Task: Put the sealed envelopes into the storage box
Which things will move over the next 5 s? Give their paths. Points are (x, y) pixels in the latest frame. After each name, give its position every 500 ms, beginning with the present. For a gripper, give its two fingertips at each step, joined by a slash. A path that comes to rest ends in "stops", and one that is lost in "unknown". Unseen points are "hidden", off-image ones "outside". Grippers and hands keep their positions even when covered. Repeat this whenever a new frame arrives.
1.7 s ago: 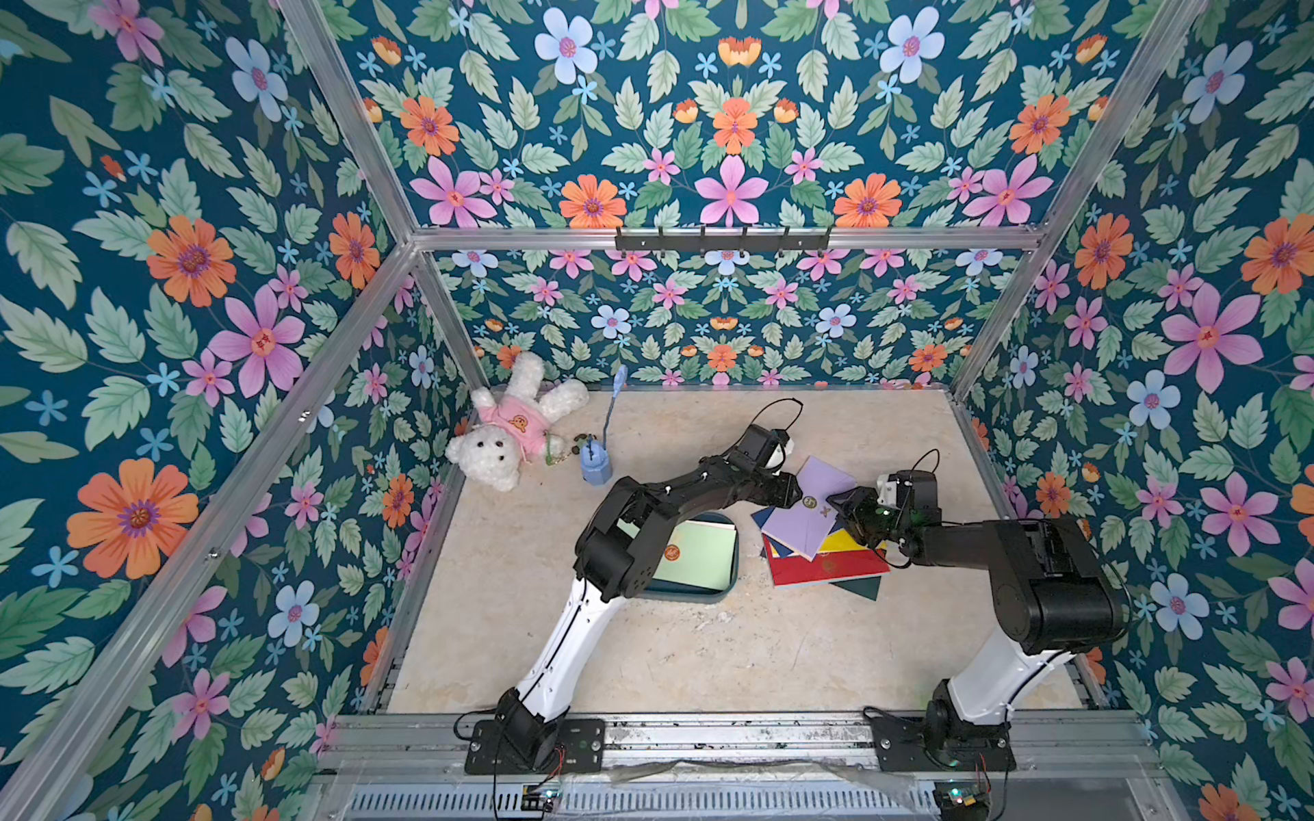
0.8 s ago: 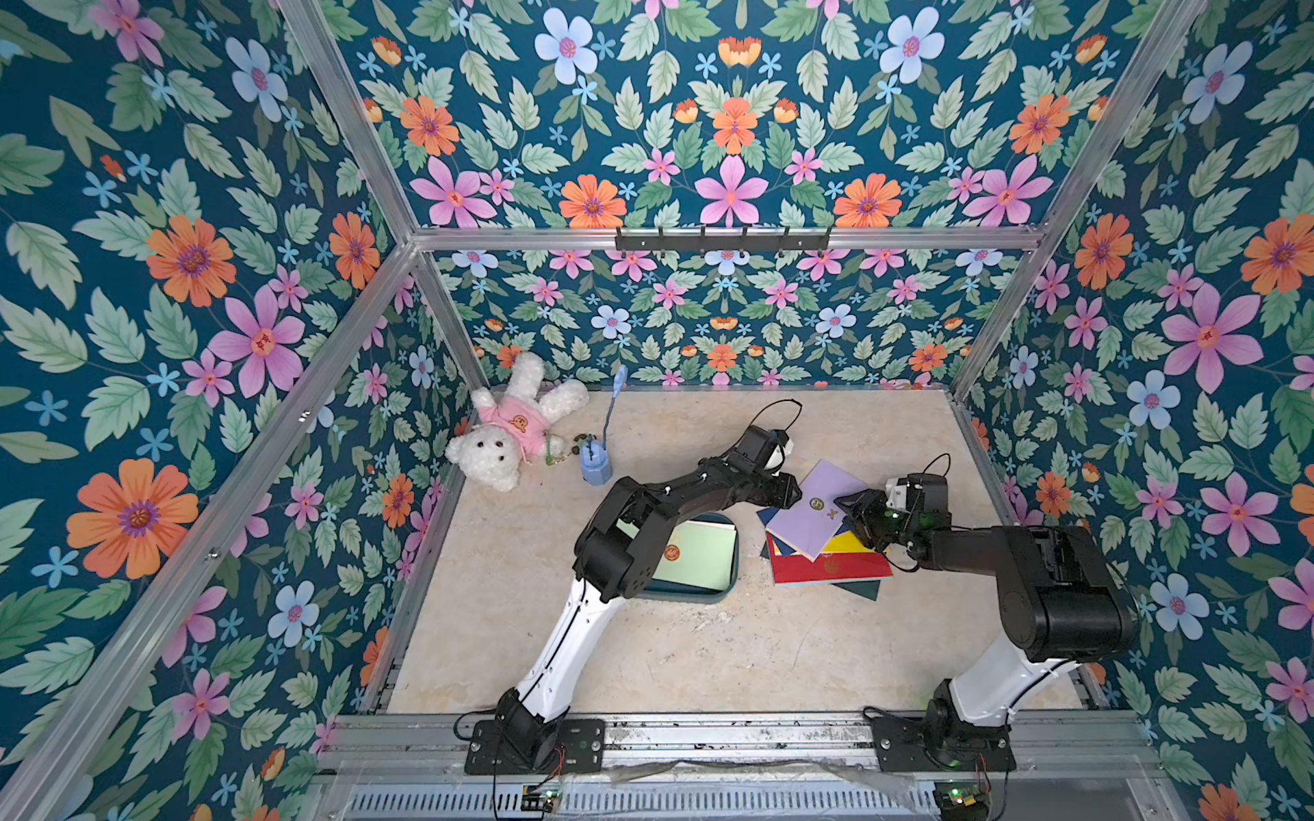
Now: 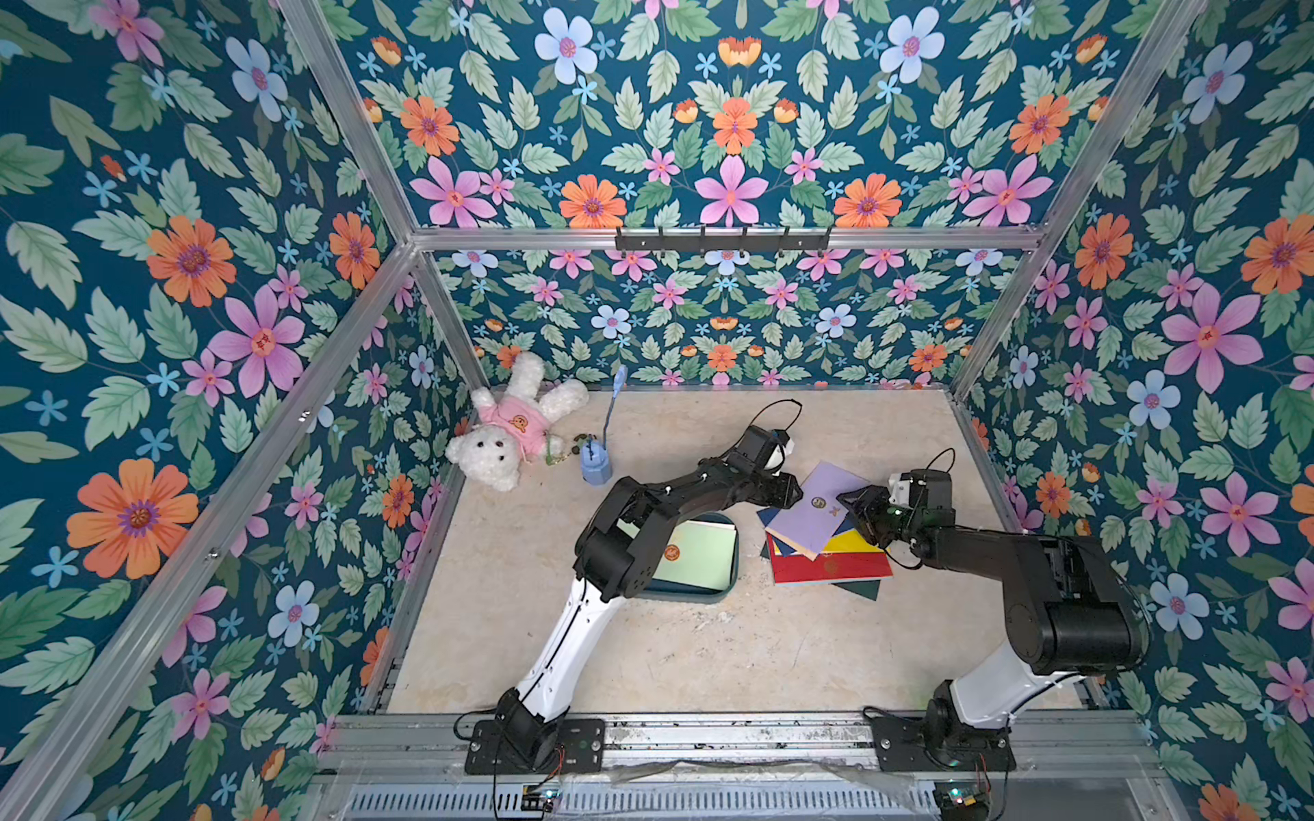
robot's right gripper: (836, 496)/(845, 512) (833, 502)/(841, 516) (834, 493)/(842, 507) (834, 501)/(845, 515) (831, 495)/(840, 508) (835, 511)/(835, 511) (842, 513)/(843, 514) (849, 532)/(862, 543) (843, 534)/(853, 544) (834, 537)/(843, 547) (824, 523)/(832, 534)

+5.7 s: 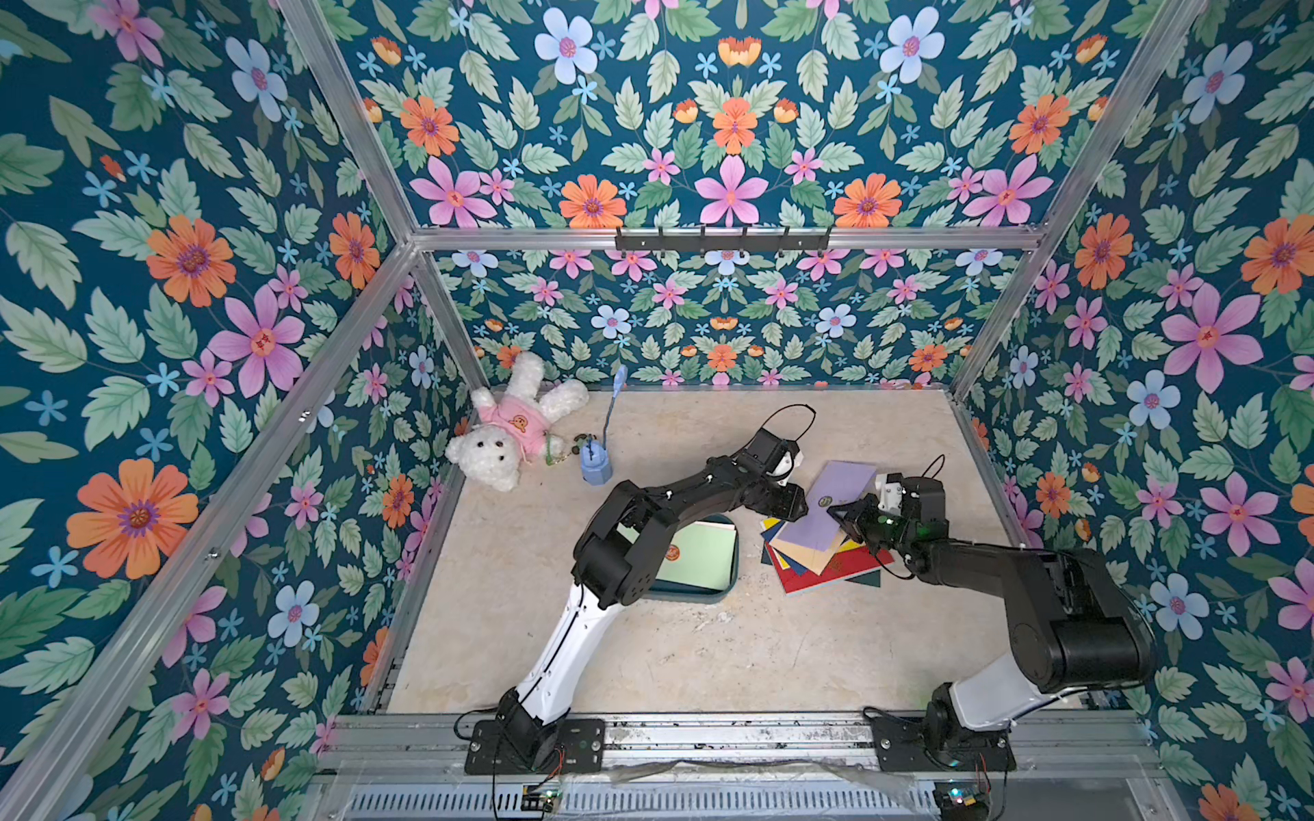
lavender envelope: (827, 505) (815, 433) (715, 470) (674, 502) (672, 510) (673, 527) (672, 548) stops
robot's left gripper: (789, 505)/(807, 509) (697, 459)/(718, 460) (603, 496)/(631, 494) (573, 504)/(605, 501) (574, 505)/(605, 502) (569, 504)/(601, 501) (571, 505)/(603, 502) (628, 485)/(652, 485) (749, 469)/(767, 471) (767, 486)/(782, 488) (783, 499)/(797, 502)
robot's right gripper: (827, 509)/(828, 509) (818, 444)/(819, 444) (720, 481)/(720, 480) (689, 515)/(689, 514) (694, 499)/(694, 498) (686, 532)/(686, 531) (684, 542)/(683, 526) (753, 493)/(765, 482) (827, 520)/(846, 525) (838, 507)/(852, 519) (836, 518)/(850, 531)

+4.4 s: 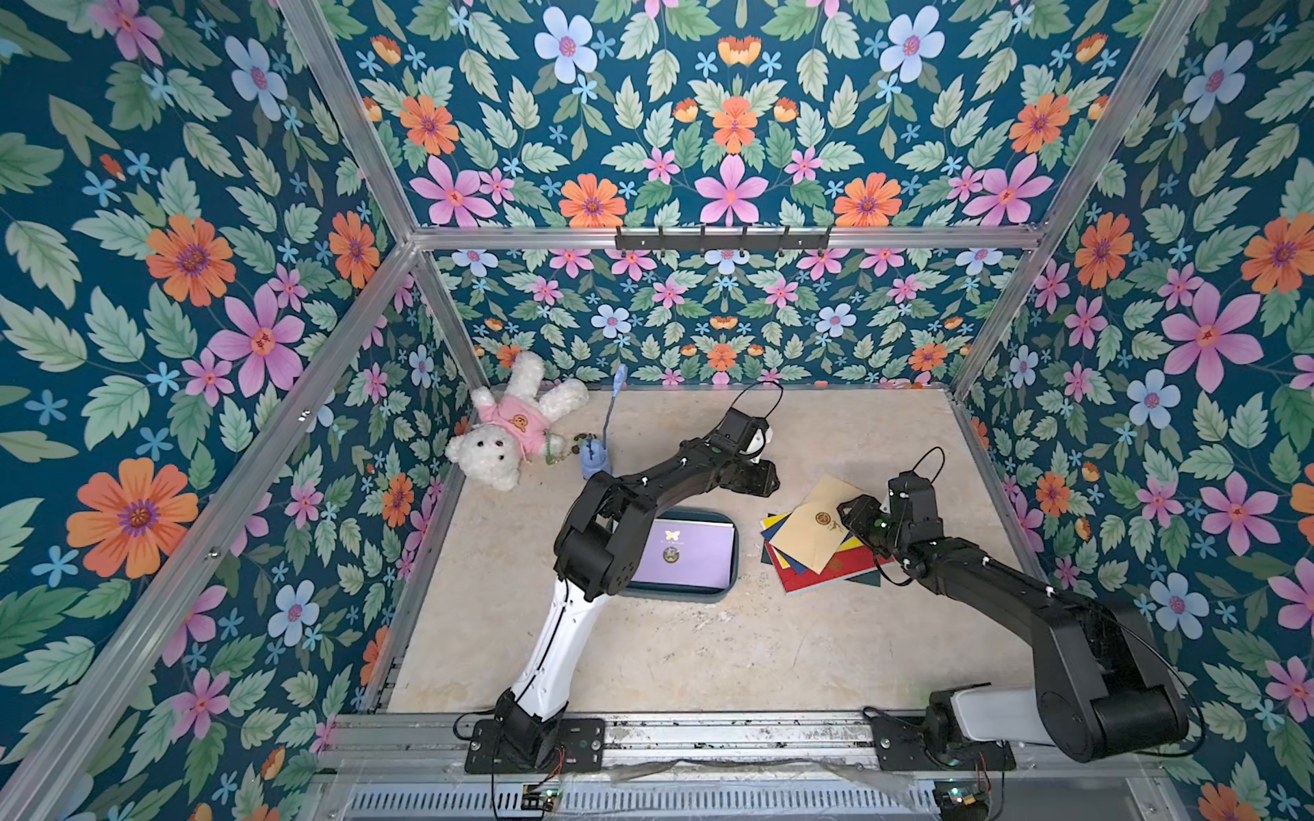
tan envelope: (817, 525) (819, 525) (814, 518) (811, 511) (809, 511) (813, 443) (728, 474) (689, 500) (682, 523) (674, 545) (671, 554)
robot's left gripper: (764, 482)/(779, 484) (782, 499)/(796, 502) (788, 500)/(801, 502) (791, 500)/(804, 503) (791, 499)/(806, 502) (748, 429)/(769, 430) (637, 457)/(661, 456) (571, 497)/(599, 494) (565, 501)/(594, 498) (568, 503)/(596, 500) (618, 493)/(638, 491)
robot's right gripper: (837, 507)/(852, 519) (836, 516)/(850, 529) (826, 512)/(838, 524) (819, 497)/(826, 507) (817, 508)/(817, 508) (824, 449)/(824, 448) (735, 475)/(735, 474) (693, 514)/(693, 513) (678, 541)/(678, 538) (674, 550)/(672, 538) (781, 490)/(794, 484)

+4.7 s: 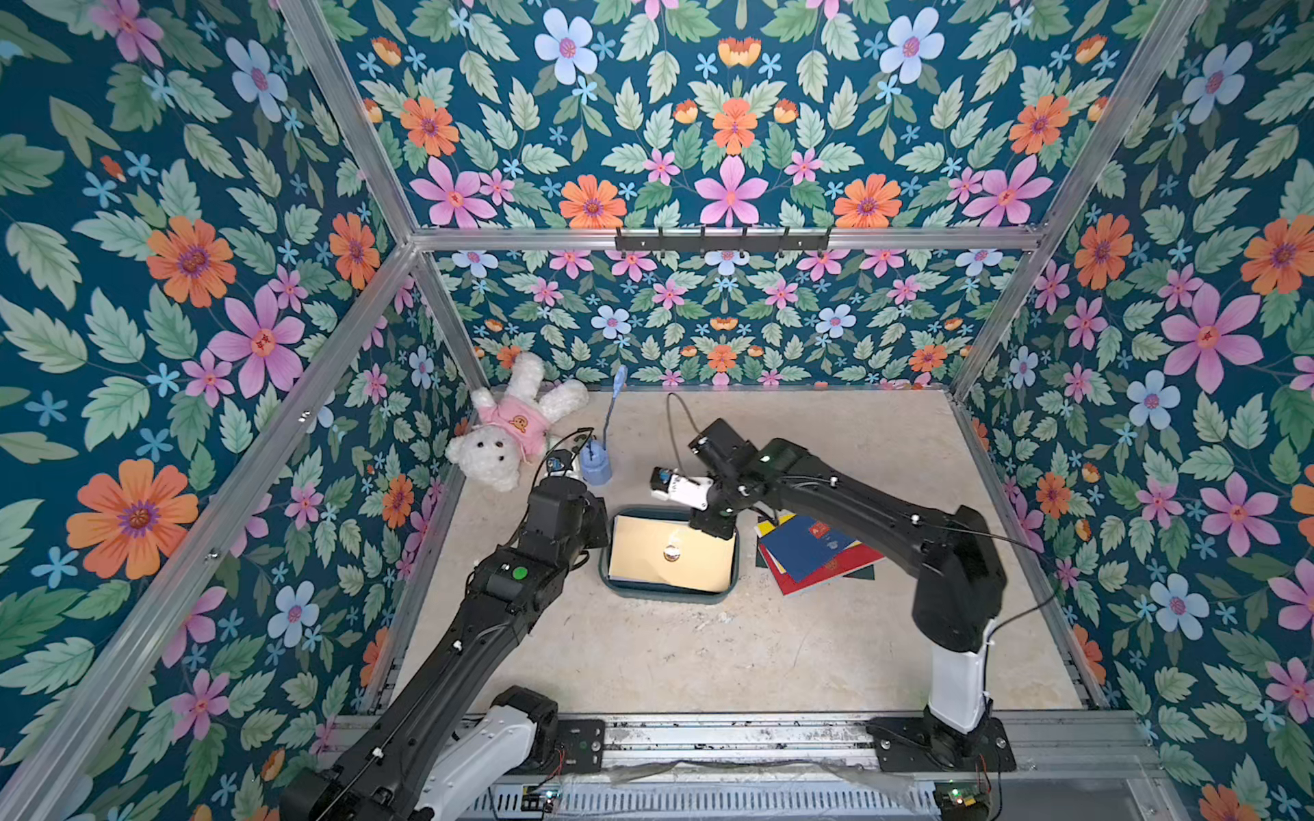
robot's left gripper: (575, 505)/(603, 502) (666, 479)/(686, 479) (765, 491)/(783, 494) (781, 503)/(797, 506) (790, 509)/(804, 512) stops
robot's right gripper: (689, 527)/(690, 515) (834, 502)/(850, 504) (848, 519)/(863, 532) (848, 524)/(862, 538) (841, 523)/(852, 537) (834, 514)/(843, 526) (847, 518)/(859, 530) (842, 515)/(853, 527) (835, 513)/(843, 525) (833, 500)/(838, 512) (833, 496)/(836, 510)

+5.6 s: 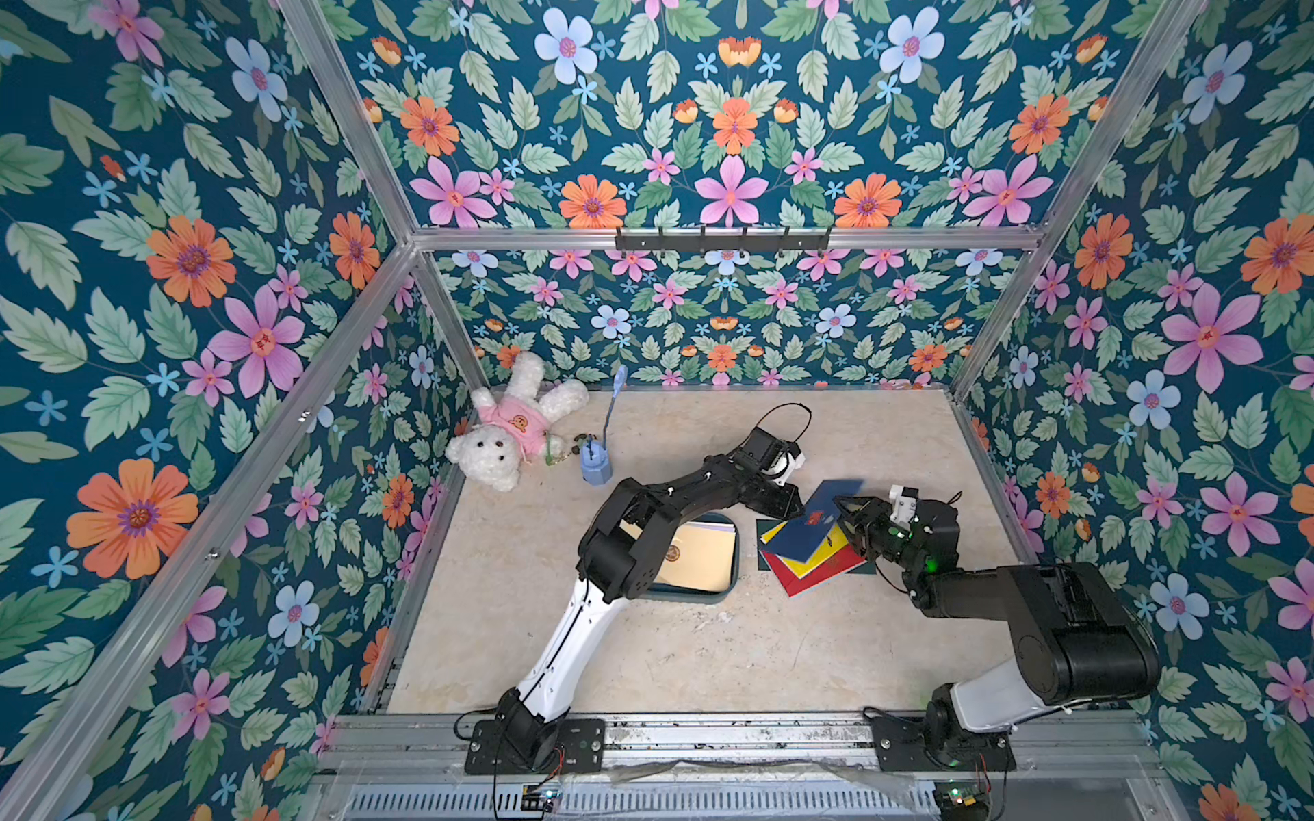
navy blue envelope: (813, 519) (819, 517) (826, 497) (797, 471) (727, 488) (684, 522) (675, 548) stops
robot's left gripper: (795, 512)/(803, 514) (797, 513)/(805, 515) (789, 505)/(802, 508) (725, 458)/(744, 462) (598, 485)/(629, 484) (574, 498)/(606, 498) (576, 501)/(608, 500) (580, 504)/(612, 503) (647, 503)/(665, 504) (771, 483)/(786, 488) (801, 497)/(816, 502)
robot's right gripper: (833, 498)/(835, 513) (830, 501)/(832, 512) (834, 509)/(834, 510) (822, 448)/(822, 448) (712, 482)/(713, 481) (672, 512)/(672, 511) (667, 539)/(667, 538) (668, 540)/(668, 524) (772, 483)/(785, 475) (856, 518)/(870, 526) (851, 532)/(863, 544)

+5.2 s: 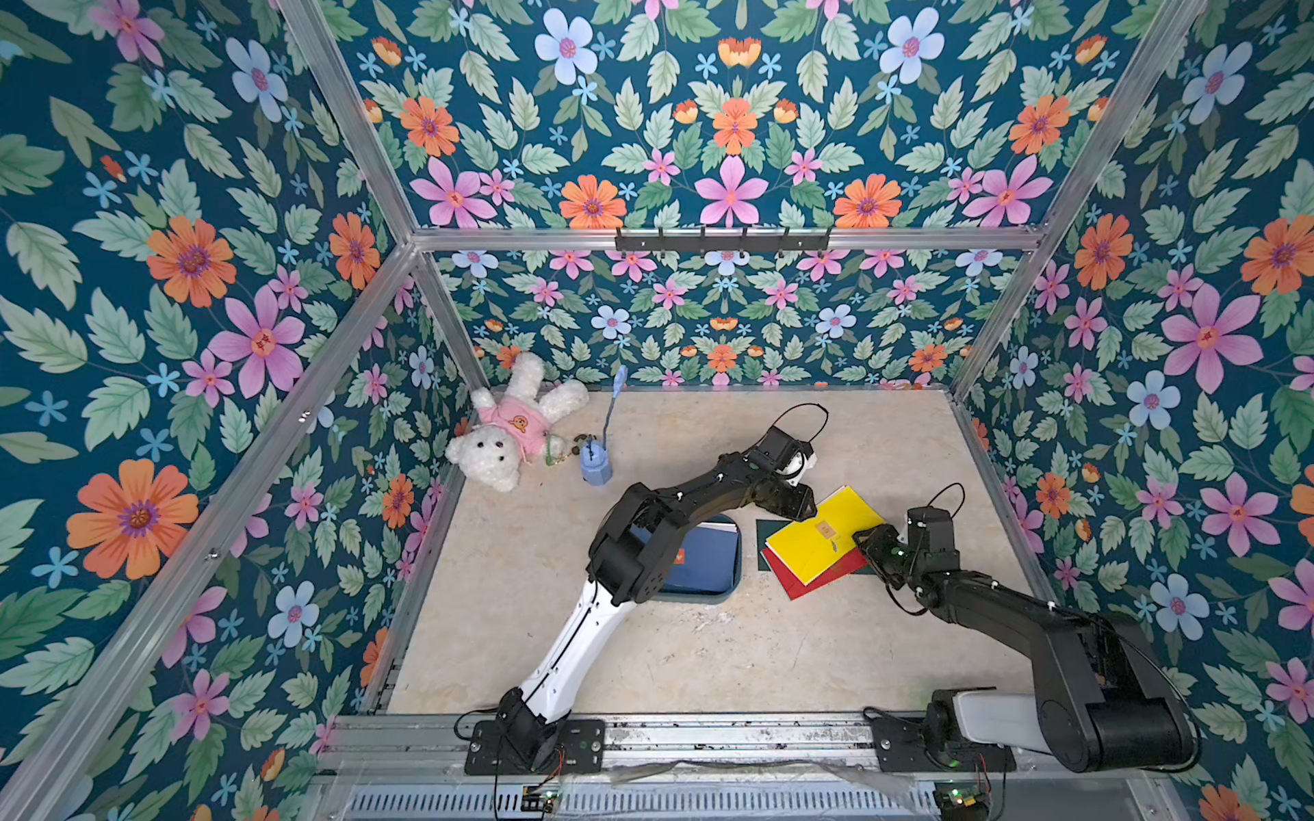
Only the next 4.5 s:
robot's right gripper: (852, 535)/(864, 547) (850, 528)/(861, 540) (846, 517)/(857, 529) (859, 534)/(872, 546) (853, 526)/(865, 537) (855, 517)/(866, 527) (854, 517)/(861, 524) stops

